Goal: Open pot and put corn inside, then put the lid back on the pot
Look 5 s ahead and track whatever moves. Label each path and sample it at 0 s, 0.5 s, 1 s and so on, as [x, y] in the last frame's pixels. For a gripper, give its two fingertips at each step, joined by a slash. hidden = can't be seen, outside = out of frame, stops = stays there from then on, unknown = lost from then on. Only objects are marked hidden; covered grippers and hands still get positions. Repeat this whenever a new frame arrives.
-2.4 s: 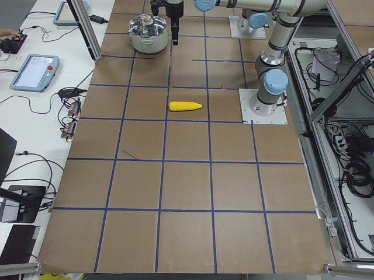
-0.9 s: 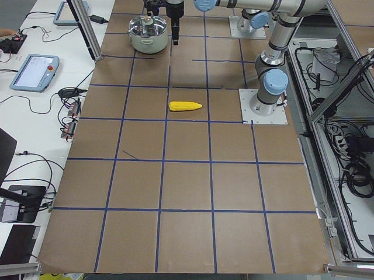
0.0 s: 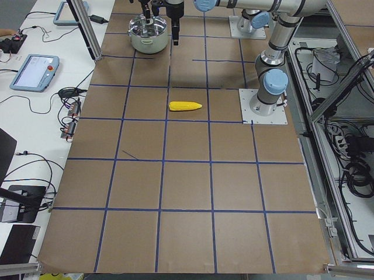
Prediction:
glass pot lid: [148, 25] [151, 15] [154, 5] [160, 3] [166, 2] [173, 1] [174, 1] [174, 1] [174, 1] hidden hidden
yellow corn cob: [185, 106] [185, 106] [185, 106] [185, 106] [185, 106] [185, 106] [180, 99] [175, 90] [168, 79] [158, 55] [147, 31]
robot's left gripper: [176, 45]/[176, 34] [176, 45]/[176, 34] [176, 45]/[176, 34] [179, 58]/[180, 46] [181, 87]/[182, 75] [181, 107]/[181, 95] [179, 112]/[179, 102] [177, 106]/[177, 101] [162, 80]/[163, 77] [150, 50]/[151, 46] [140, 30]/[141, 26]
robot's right gripper: [150, 24]/[148, 17] [152, 21]/[150, 17] [158, 5]/[156, 1] outside outside stops

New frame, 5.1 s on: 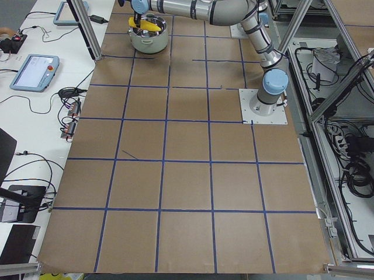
yellow corn cob: [144, 24] [145, 25] [146, 28] [147, 31] stops
robot's left gripper: [139, 27]/[140, 24] [139, 27]/[140, 24] [139, 32]/[140, 25] [138, 32]/[140, 22] [137, 38]/[140, 28] [148, 50]/[150, 40] [166, 51]/[167, 40] [173, 48]/[173, 37] stops
robot's right gripper: outside outside outside outside [160, 5]/[158, 1] [150, 15]/[148, 11] [148, 20]/[146, 16] stops

